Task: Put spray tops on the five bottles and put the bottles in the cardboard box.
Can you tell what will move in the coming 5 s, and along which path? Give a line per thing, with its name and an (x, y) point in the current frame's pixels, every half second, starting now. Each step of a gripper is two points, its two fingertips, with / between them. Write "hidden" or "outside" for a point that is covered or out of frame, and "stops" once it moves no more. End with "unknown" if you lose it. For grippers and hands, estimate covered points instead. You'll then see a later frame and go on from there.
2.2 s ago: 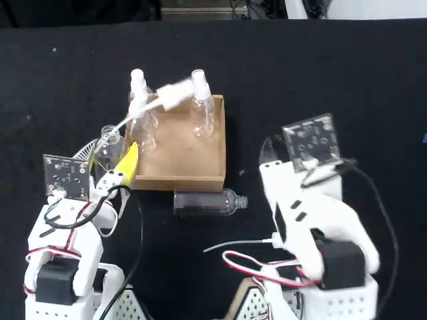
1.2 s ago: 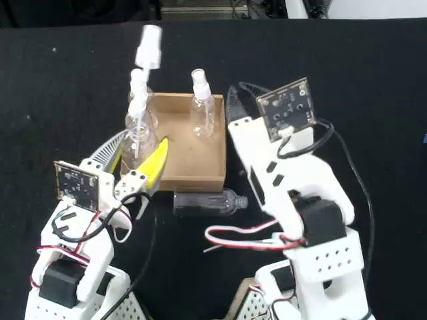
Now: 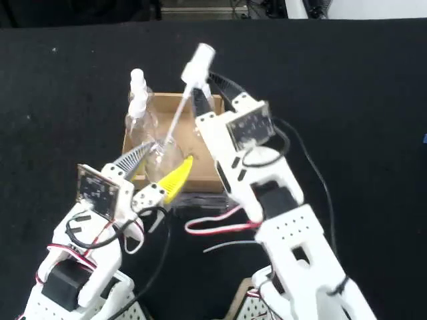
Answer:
clear plastic bottle: (163, 163) (165, 166) (163, 166) (163, 166) (153, 161) (148, 165) (137, 151) (133, 143) (137, 147) stops
white spray top with tube: (193, 77) (212, 83) (161, 155) (191, 153) (175, 114) (147, 127) (129, 123) (121, 119) (129, 119) (132, 120) (134, 122)
left gripper: (156, 141)/(192, 156) (159, 144)/(194, 159) (159, 144)/(194, 167) (163, 143)/(196, 165) (143, 137)/(178, 147) (135, 136)/(173, 143) (121, 127)/(157, 129) (113, 121)/(152, 120) (123, 123)/(157, 124) (125, 126)/(158, 127) (127, 129)/(158, 131)
right gripper: (195, 77)/(202, 71) (193, 59)/(199, 54) (162, 86)/(169, 81) (189, 60)/(197, 55) (240, 88)/(250, 93) (206, 96)/(220, 89) (256, 103)/(267, 102) (251, 121)/(261, 122) stops

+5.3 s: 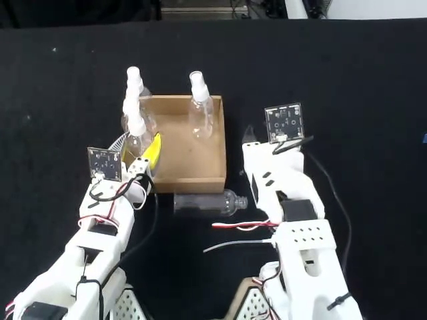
clear plastic bottle: (140, 150) (140, 151) (141, 153) (141, 155) (144, 156) (143, 161) (141, 164) stops
white spray top with tube: (135, 123) (135, 123) (135, 128) (136, 130) (138, 132) (136, 142) (133, 147) stops
left gripper: (129, 131)/(159, 133) (129, 132)/(159, 133) (129, 136)/(159, 137) (129, 137)/(161, 139) (132, 138)/(165, 140) (128, 140)/(170, 141) (124, 141)/(170, 141) (120, 149)/(165, 151) (115, 174)/(160, 176) (112, 197)/(156, 199) (95, 208)/(136, 206)
right gripper: (250, 124)/(260, 125) (250, 124)/(260, 125) (250, 124)/(260, 125) (250, 124)/(260, 125) (250, 124)/(260, 125) (250, 124)/(260, 125) (250, 124)/(260, 125) (250, 125)/(260, 126) (251, 131)/(260, 130) (252, 141)/(261, 138) (234, 178)/(243, 168)

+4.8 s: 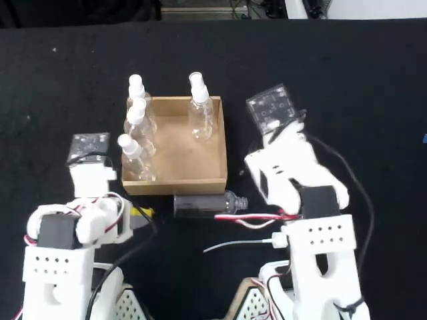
clear plastic bottle: (208, 205) (208, 205) (208, 205) (205, 206) (201, 207) (220, 209) (291, 198) (374, 181) (365, 189) (344, 206) (332, 202)
left gripper: (110, 211)/(153, 212) (72, 203)/(111, 195) (45, 195)/(80, 181) (38, 194)/(71, 179) stops
right gripper: (252, 147)/(262, 143) (218, 203)/(227, 185) (205, 217)/(214, 192) (202, 219)/(210, 192) (199, 219)/(207, 194) (218, 222)/(228, 196) (287, 211)/(295, 185) (367, 194)/(375, 168) (365, 195)/(362, 181) (356, 206)/(332, 200) (343, 207)/(323, 190)

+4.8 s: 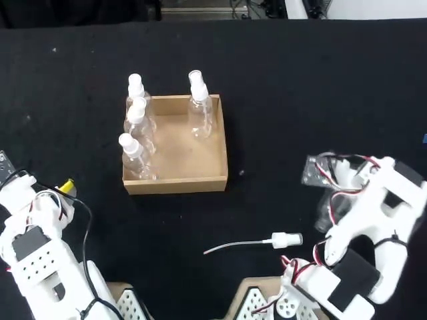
clear plastic bottle: (336, 205) (326, 197) (321, 192) (330, 195) (347, 200) (349, 198) (364, 185) (383, 169) (414, 155) hidden hidden
left gripper: (38, 194)/(71, 179) (38, 194)/(71, 179) (38, 194)/(71, 179) (38, 194)/(71, 179) (38, 194)/(71, 179) (38, 194)/(71, 179) (26, 177)/(63, 160) (11, 155)/(52, 136) (96, 147)/(141, 146) (234, 185)/(249, 215) (276, 221)/(282, 249)
right gripper: (348, 208)/(326, 194) (337, 205)/(319, 185) (328, 203)/(319, 179) (331, 207)/(337, 183) (339, 211)/(360, 192) (339, 210)/(363, 194) (353, 196)/(379, 185) (371, 178)/(399, 172) (402, 164)/(426, 163) outside outside

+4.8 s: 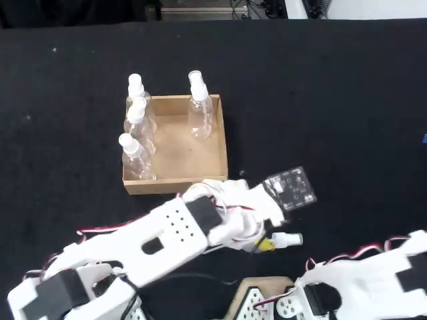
clear plastic bottle: hidden hidden hidden hidden hidden hidden (322, 81) (260, 99) (209, 132) (215, 135) (216, 133)
white spray top with tube: (270, 242) hidden (271, 242) (262, 243) (247, 192) (232, 104) (164, 73) (143, 51) (146, 39) (181, 52) (178, 50)
left gripper: (270, 217)/(276, 246) (284, 226)/(291, 254) (288, 233)/(296, 253) (285, 238)/(290, 254) (261, 184)/(273, 201) (225, 89)/(250, 109) (151, 63)/(183, 74) (126, 34)/(158, 37) (126, 26)/(157, 25) (165, 37)/(197, 43) (161, 35)/(195, 41)
right gripper: outside outside outside outside outside outside (297, 79)/(341, 77) (238, 95)/(280, 88) (187, 128)/(221, 112) (191, 126)/(223, 110) (193, 124)/(224, 109)

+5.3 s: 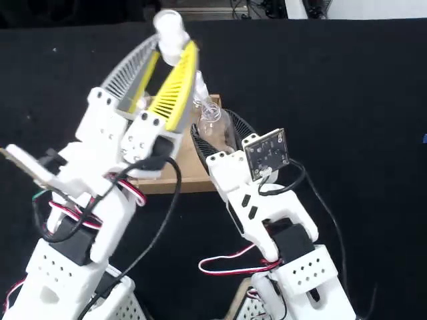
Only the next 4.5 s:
clear plastic bottle: (216, 132) (216, 132) (216, 132) (216, 132) (210, 139) (204, 146) (202, 145) stops
white spray top with tube: (177, 49) (190, 47) (218, 75) (206, 107) (201, 114) (196, 121) stops
left gripper: (159, 34)/(193, 40) (176, 32)/(205, 37) (211, 63)/(236, 72) (205, 71)/(255, 93) (126, 94)/(168, 99) (48, 117)/(82, 105) (51, 121)/(84, 110) (54, 125)/(87, 114) stops
right gripper: (193, 123)/(224, 109) (193, 123)/(224, 109) (193, 123)/(224, 109) (193, 123)/(224, 109) (187, 130)/(218, 117) (181, 137)/(211, 125) (180, 135)/(209, 124) stops

